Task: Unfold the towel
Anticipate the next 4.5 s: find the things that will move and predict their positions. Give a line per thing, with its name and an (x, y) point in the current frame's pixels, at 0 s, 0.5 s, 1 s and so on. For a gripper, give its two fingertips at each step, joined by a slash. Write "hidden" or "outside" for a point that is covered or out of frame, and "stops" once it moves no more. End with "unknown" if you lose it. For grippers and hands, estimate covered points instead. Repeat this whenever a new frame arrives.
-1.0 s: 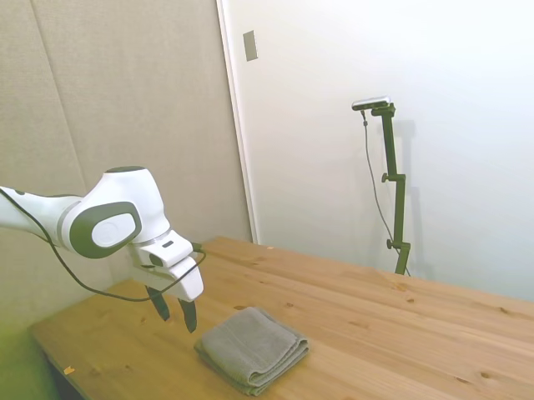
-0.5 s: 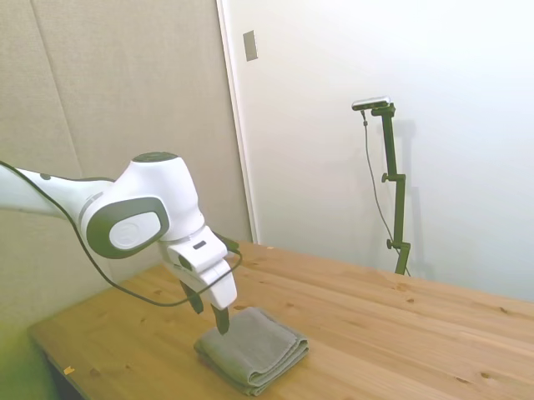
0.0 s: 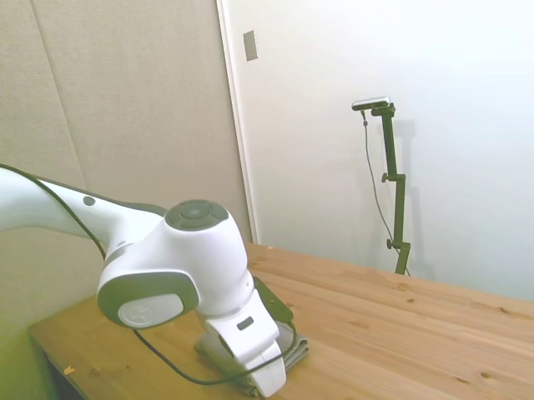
gray towel: (251, 348) (251, 348) (251, 348) (251, 348) (251, 349) (251, 349) (247, 346) (239, 337) (233, 333) (231, 335)
gripper: (267, 396)/(243, 360) (276, 395)/(251, 360) (266, 385)/(240, 352) (260, 392)/(236, 358) (253, 382)/(241, 365) (250, 364)/(246, 359) (236, 295)/(233, 292) (191, 267)/(191, 267) (179, 274)/(179, 274) (203, 272)/(191, 270)

